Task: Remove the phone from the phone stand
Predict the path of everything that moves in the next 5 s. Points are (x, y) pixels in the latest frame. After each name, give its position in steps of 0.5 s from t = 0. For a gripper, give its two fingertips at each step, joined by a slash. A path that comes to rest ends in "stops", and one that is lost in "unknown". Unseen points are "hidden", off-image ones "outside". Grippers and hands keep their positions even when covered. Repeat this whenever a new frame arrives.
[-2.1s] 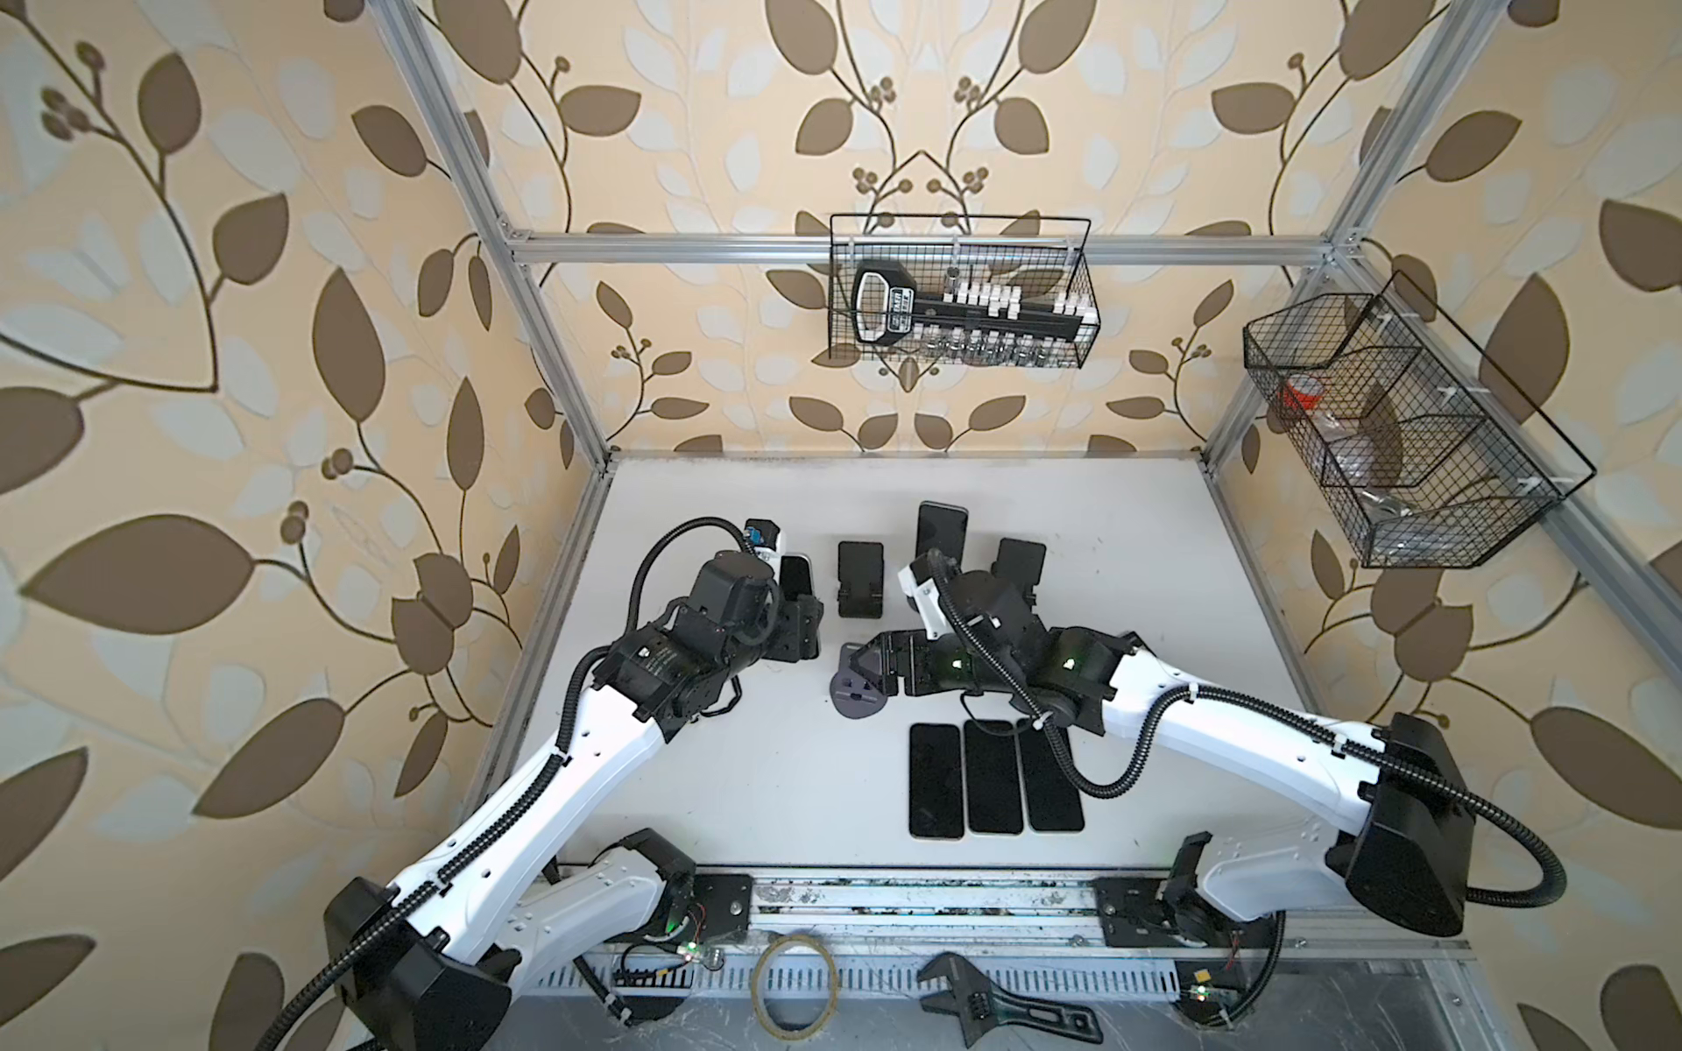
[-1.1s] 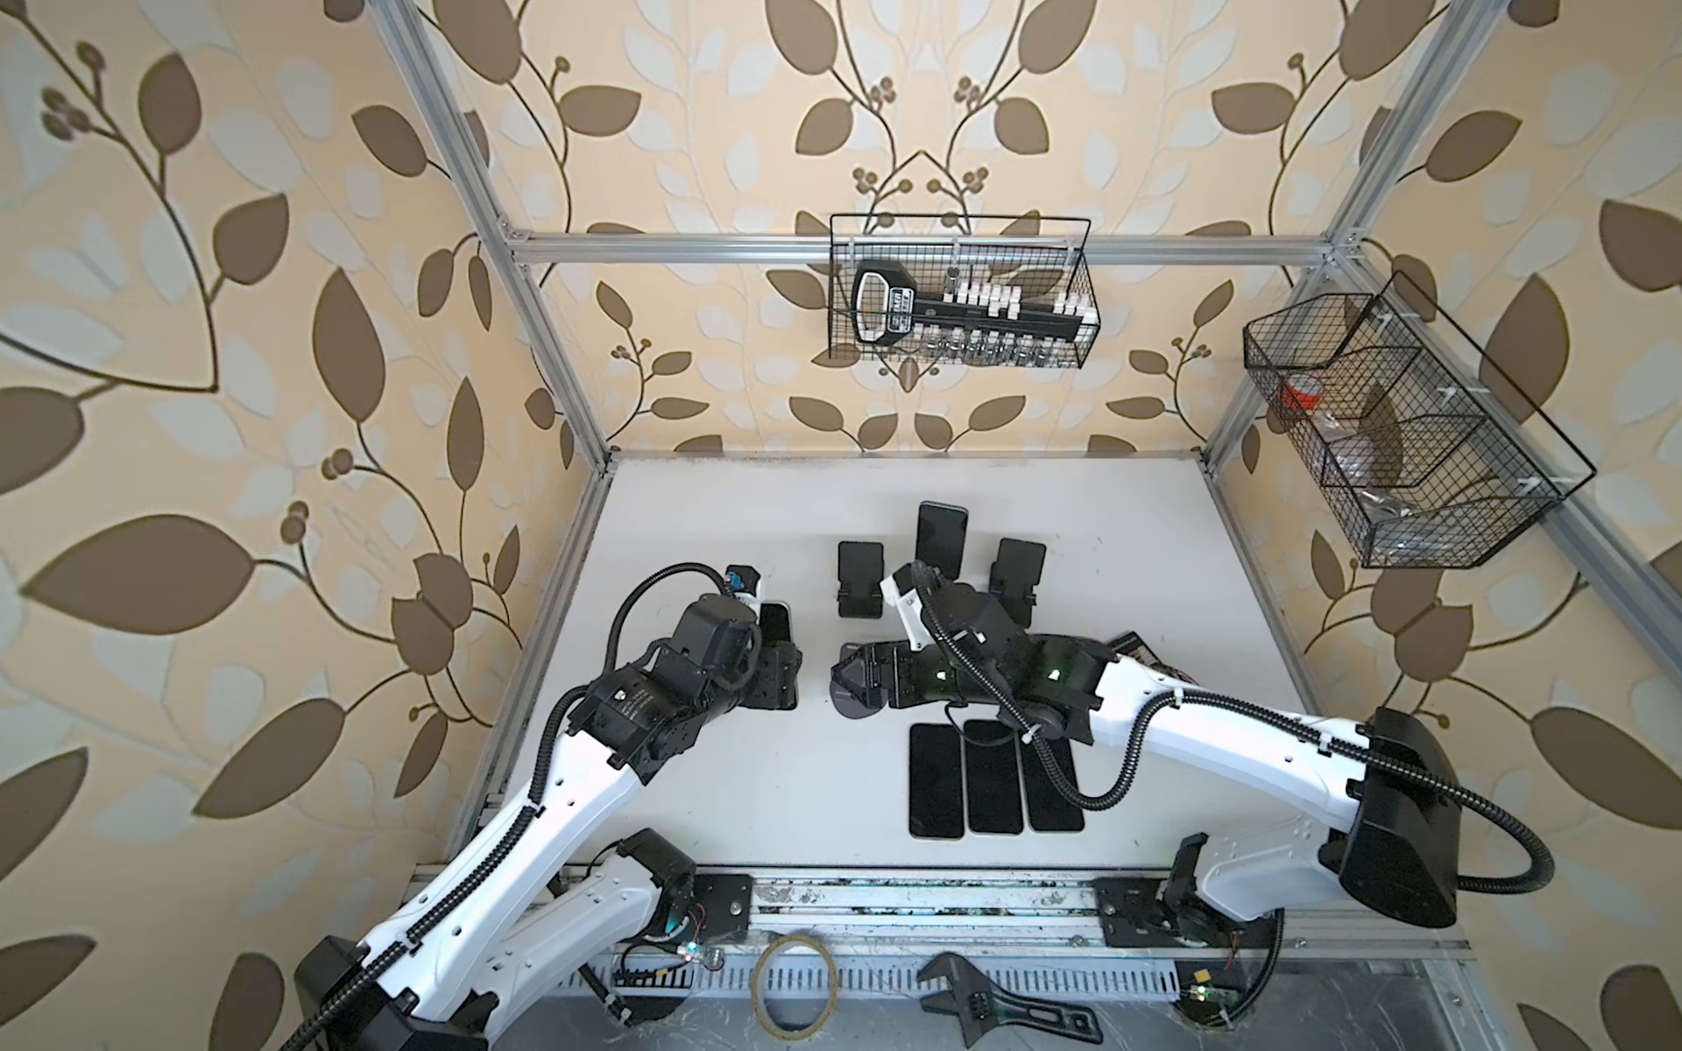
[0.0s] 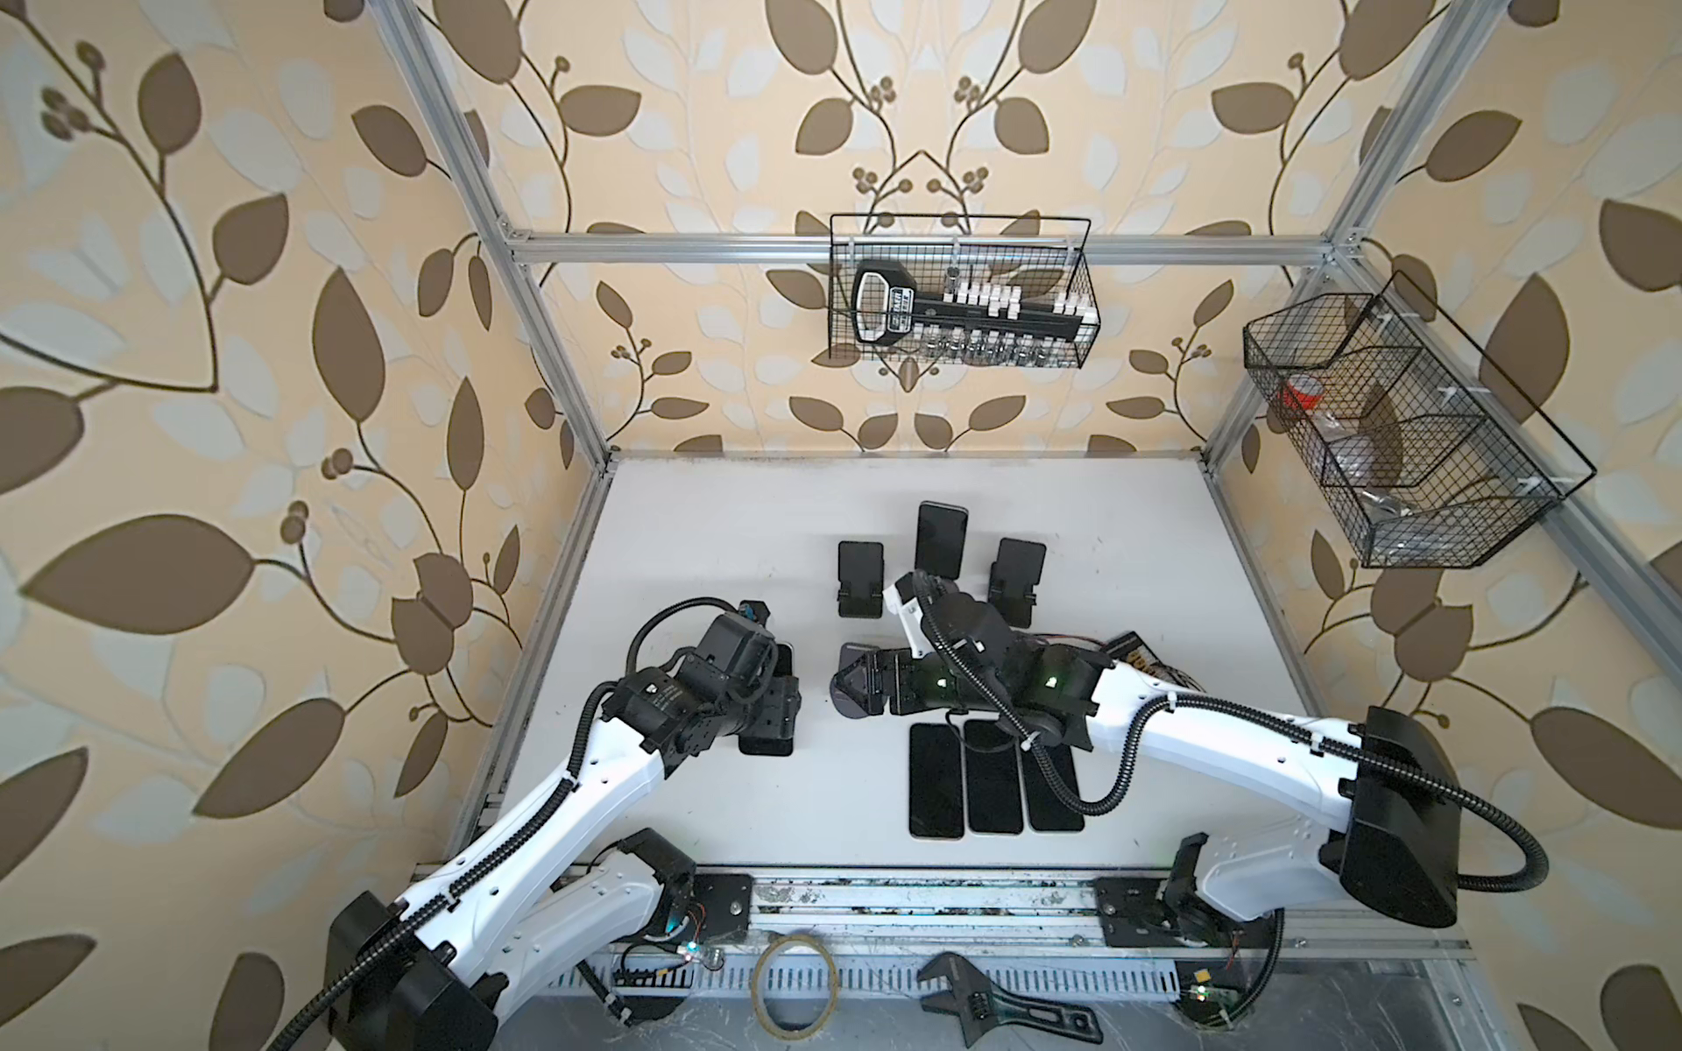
black smartphone: (767, 699) (775, 712) (773, 733) (778, 746) (780, 752) (782, 759) (783, 762) stops
robot's left gripper: (745, 698)/(796, 703) (753, 710)/(803, 715) (751, 731)/(801, 735) (755, 747)/(805, 751) (759, 757)/(809, 760) (763, 764)/(813, 767) (764, 766)/(814, 769) (766, 767)/(816, 769) (764, 773)/(817, 776) stops

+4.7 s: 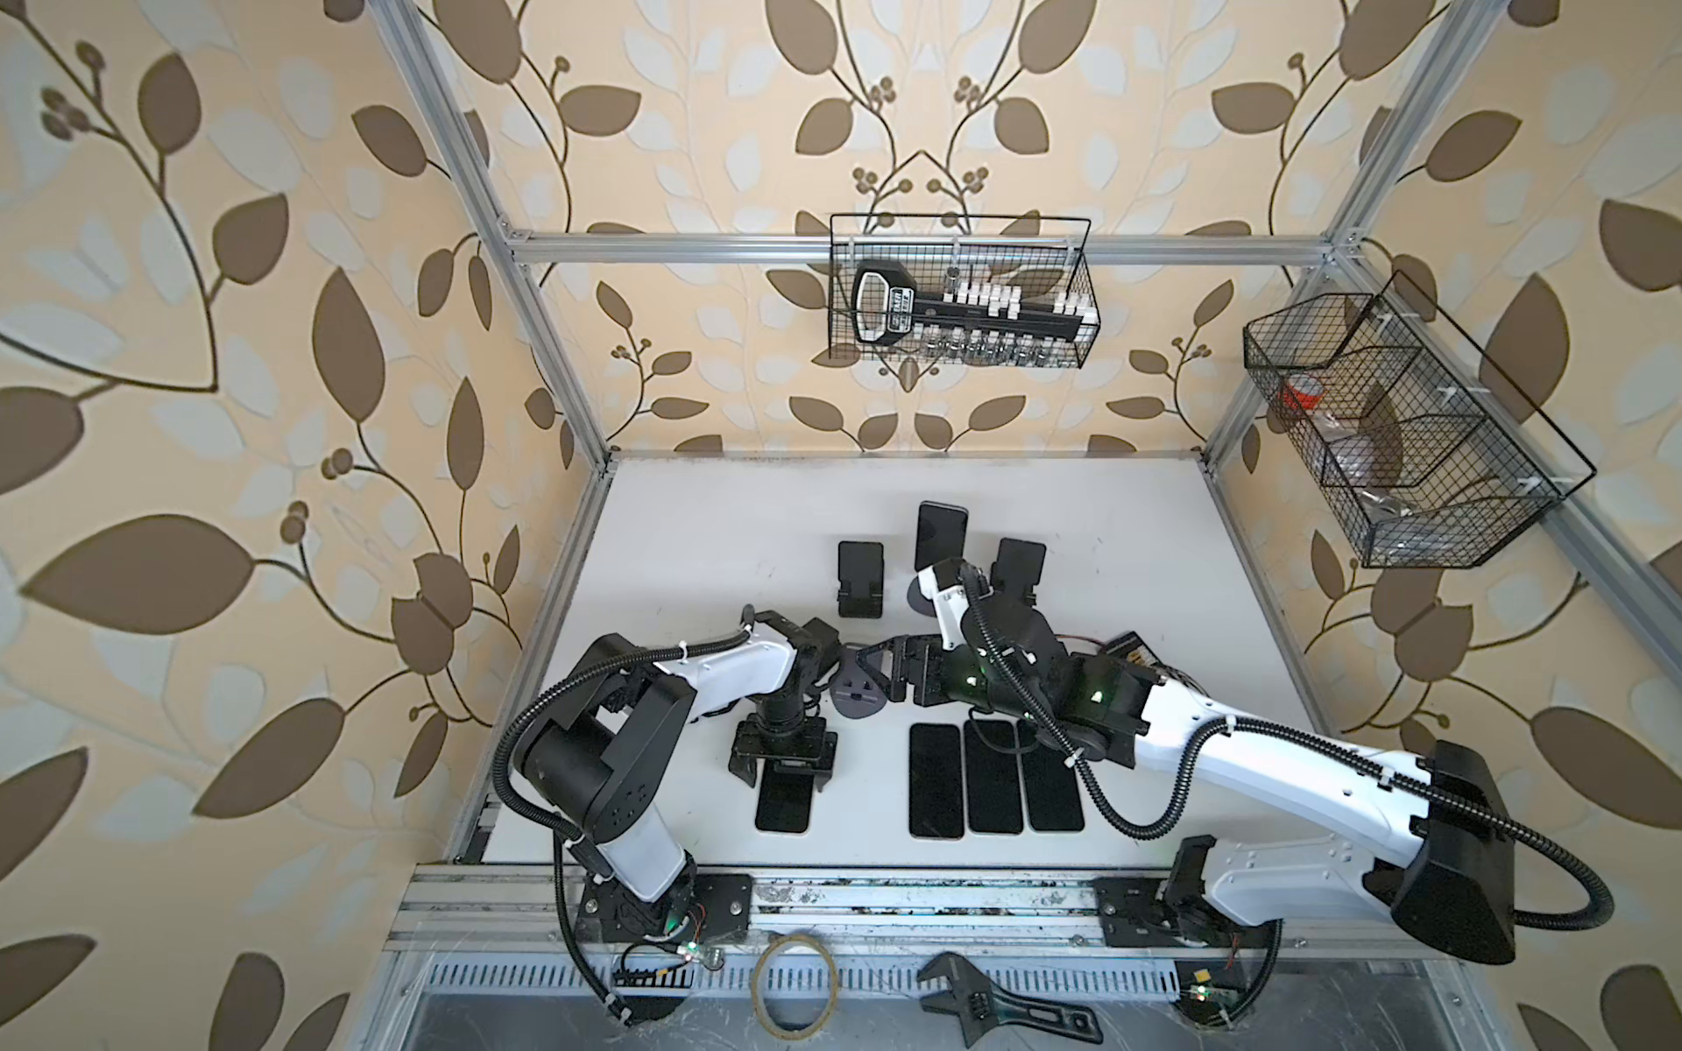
robot's left gripper: (757, 784)/(820, 788) (761, 772)/(826, 776) (754, 746)/(821, 751) (748, 709)/(816, 714) (761, 665)/(828, 679) (782, 626)/(846, 651) (804, 594)/(866, 627) (811, 567)/(873, 600) (822, 540)/(884, 571) (825, 539)/(885, 569) (834, 546)/(891, 579)
robot's right gripper: (859, 657)/(905, 653) (860, 660)/(907, 656) (866, 652)/(914, 649) (873, 645)/(924, 643) (880, 624)/(933, 623) (900, 602)/(956, 604) (921, 591)/(981, 594) (938, 573)/(1003, 580) (954, 560)/(1016, 570) stops

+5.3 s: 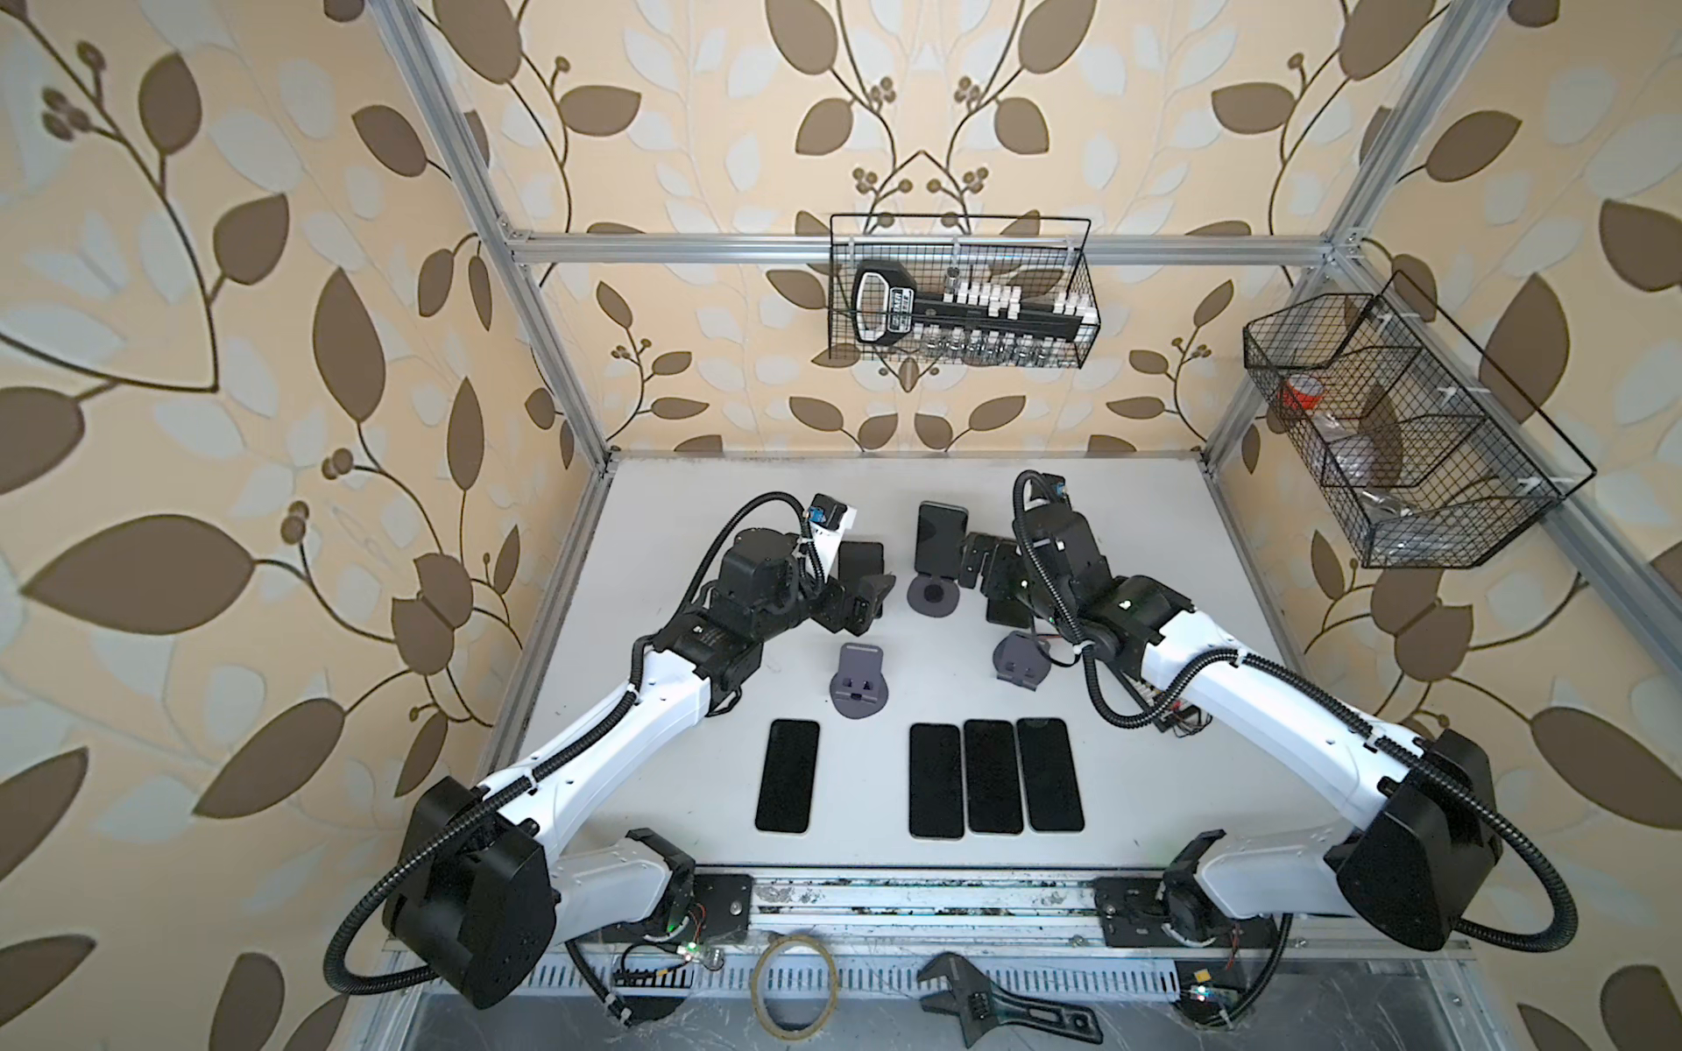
robot's right gripper: (960, 546)/(1025, 557) (955, 545)/(1021, 558) (949, 538)/(1013, 553) (934, 539)/(998, 551) (923, 533)/(987, 546) (916, 529)/(977, 545) (914, 526)/(974, 542) (912, 523)/(971, 537) stops

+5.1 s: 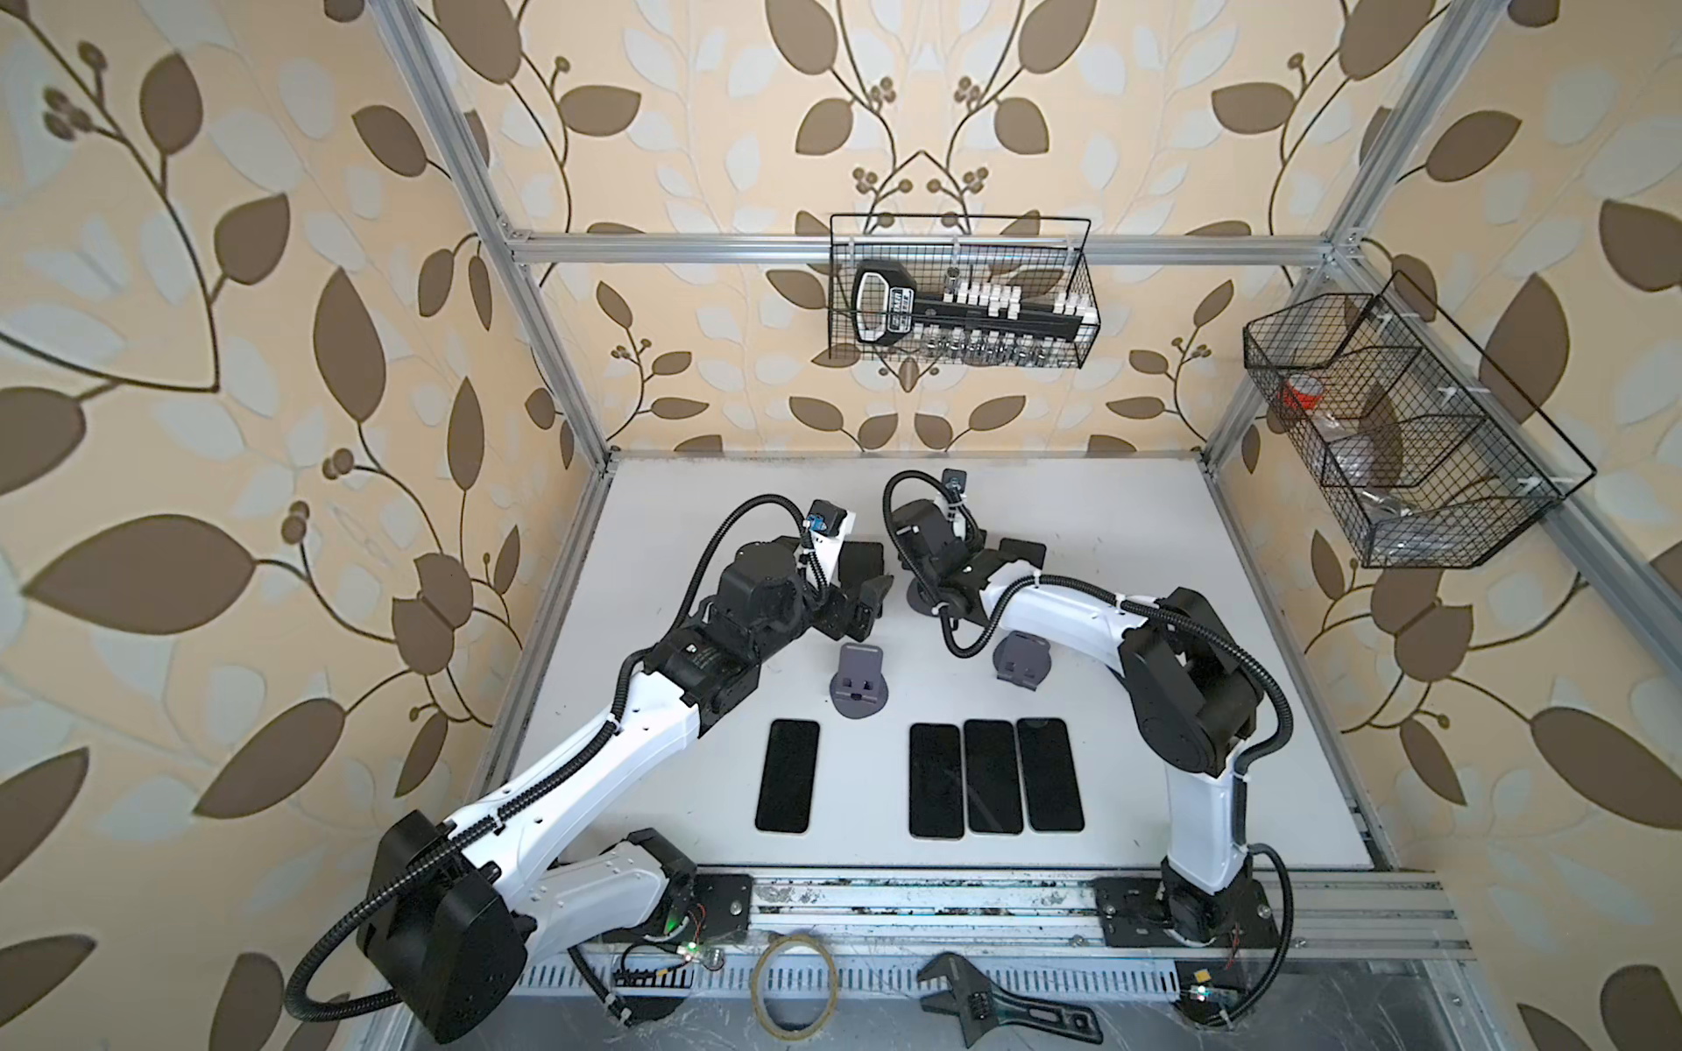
black smartphone: (941, 539) (941, 537) (941, 534) (939, 534) (936, 536) (938, 554) (933, 578) (926, 612) (922, 652) (911, 677) (886, 734)
robot's left gripper: (827, 545)/(889, 579) (828, 546)/(891, 580) (828, 546)/(891, 580) (828, 546)/(891, 580) (826, 547)/(889, 582) (822, 545)/(886, 580) (812, 545)/(877, 581) (794, 576)/(858, 618) (777, 634)/(840, 667) (761, 674)/(827, 692) (750, 698)/(819, 706)
robot's right gripper: (919, 524)/(964, 532) (920, 523)/(965, 530) (923, 518)/(968, 524) (923, 515)/(969, 522) (917, 519)/(965, 524) (921, 534)/(970, 540) (913, 561)/(962, 565) (911, 586)/(961, 589) (899, 638)/(948, 638) (886, 663)/(935, 662) (858, 721)/(905, 721)

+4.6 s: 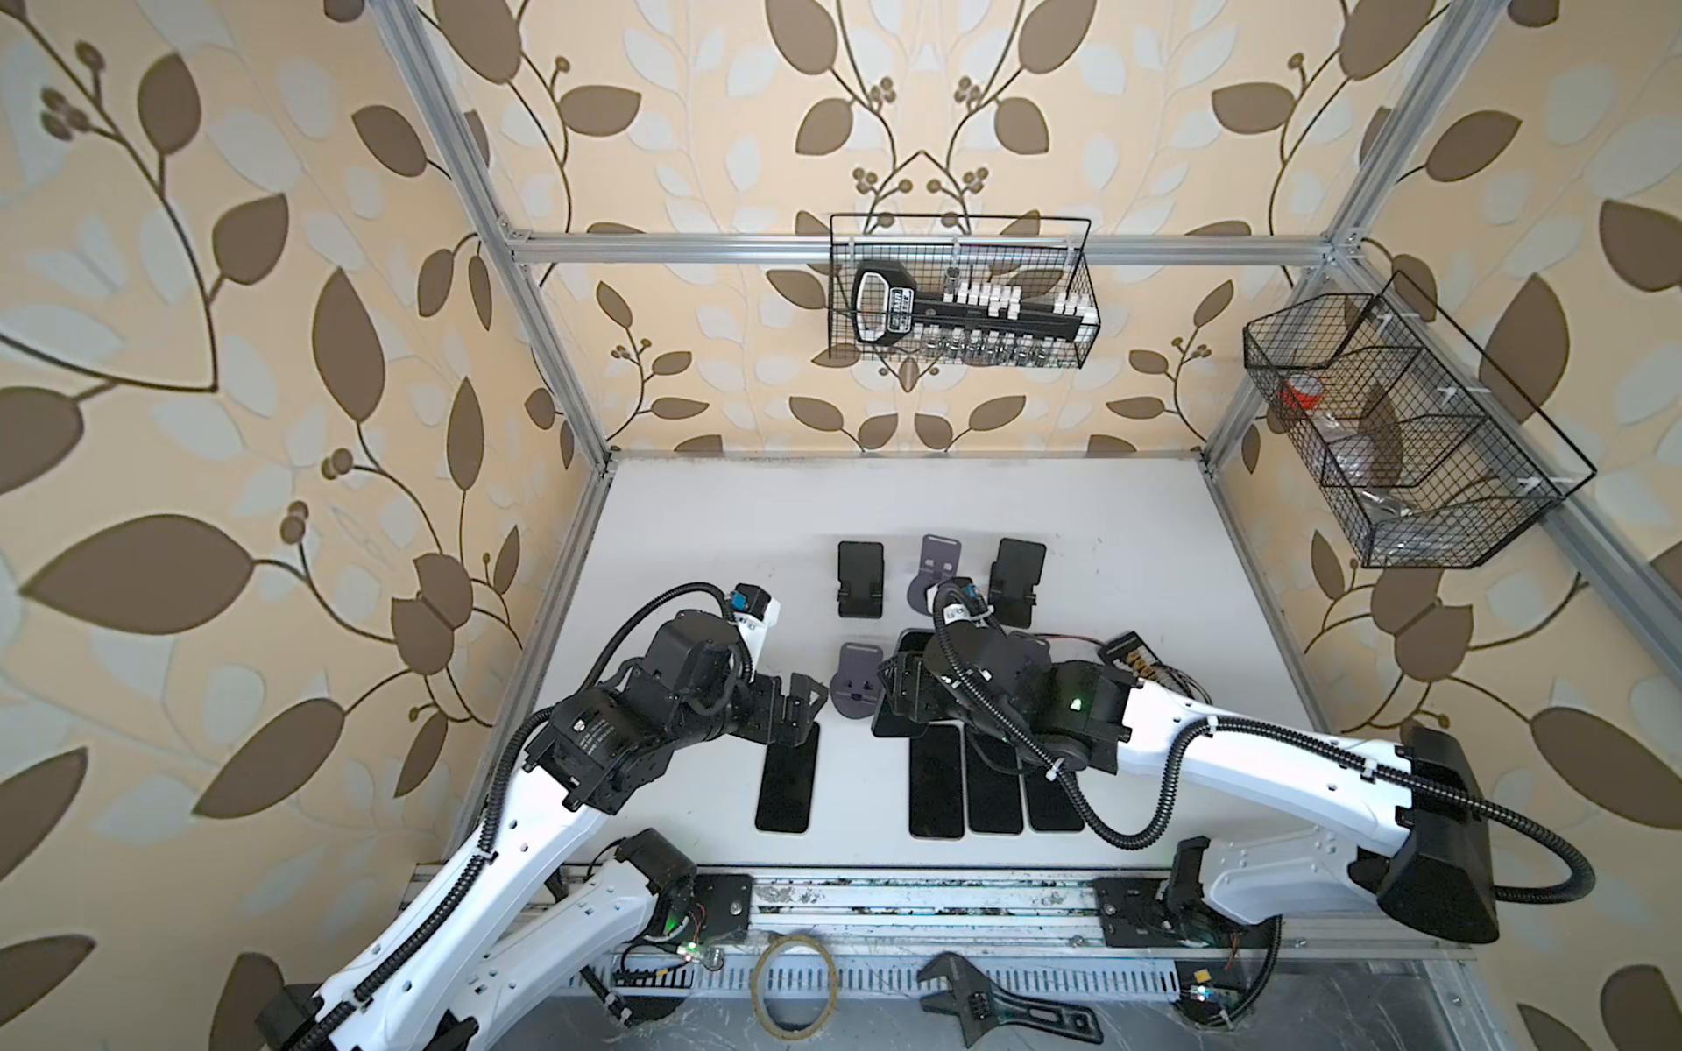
black smartphone: (907, 683) (880, 746) (878, 778) (872, 785) (867, 785) (861, 782) stops
robot's left gripper: (758, 679)/(825, 695) (750, 700)/(819, 706) (740, 720)/(809, 722) (730, 715)/(799, 717) (729, 714)/(796, 717) (728, 715)/(795, 718) (724, 713)/(791, 715) (721, 712)/(788, 713) (720, 712)/(787, 712) (710, 708)/(780, 706) (708, 700)/(779, 698)
robot's right gripper: (881, 672)/(929, 671) (854, 730)/(901, 731) (848, 763)/(897, 764) (844, 774)/(893, 776) (835, 777)/(884, 779) (832, 760)/(881, 766) (834, 768)/(886, 774) (833, 767)/(885, 774) (832, 767)/(886, 773) (829, 756)/(885, 762) (837, 753)/(892, 754)

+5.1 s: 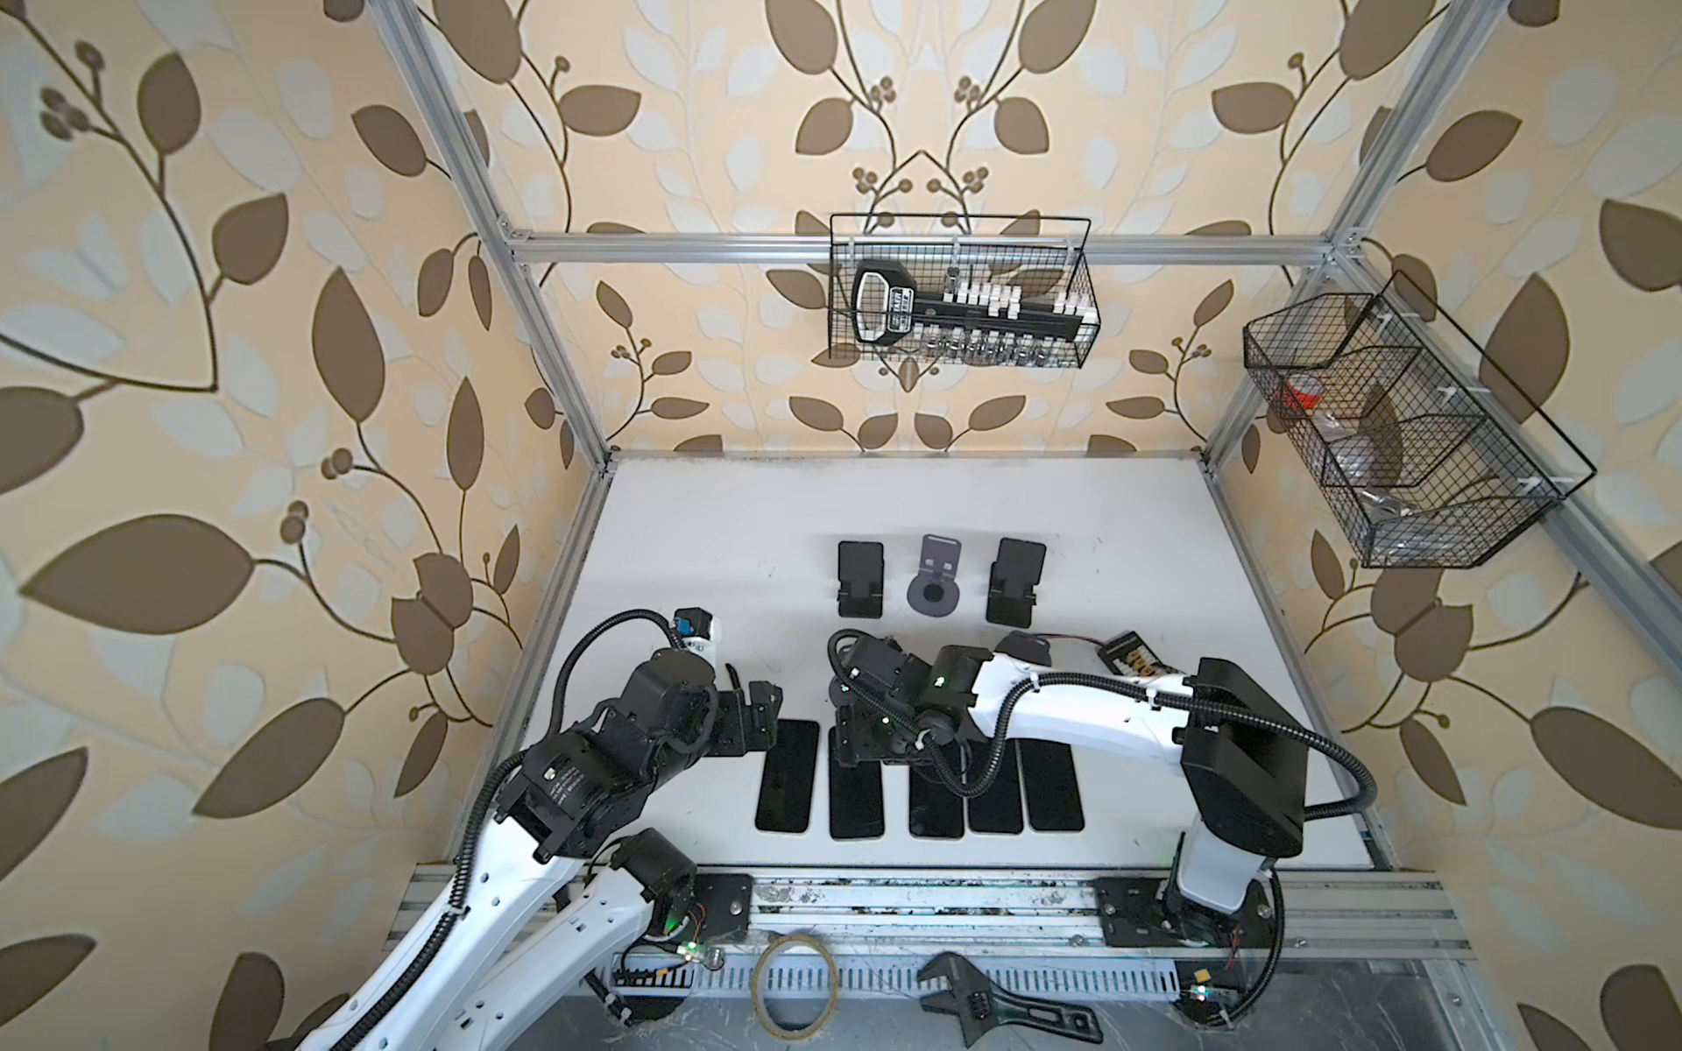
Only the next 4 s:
robot's left gripper: (709, 698)/(780, 696) (715, 654)/(788, 660) (726, 582)/(801, 591) (683, 537)/(757, 537) (665, 591)/(734, 586) (687, 616)/(752, 619) stops
robot's right gripper: (838, 753)/(893, 753) (842, 734)/(890, 729) (914, 596)/(958, 599) (1033, 501)/(1075, 516) (1161, 561)/(1206, 587) (1148, 603)/(1197, 626) (1113, 603)/(1168, 612) stops

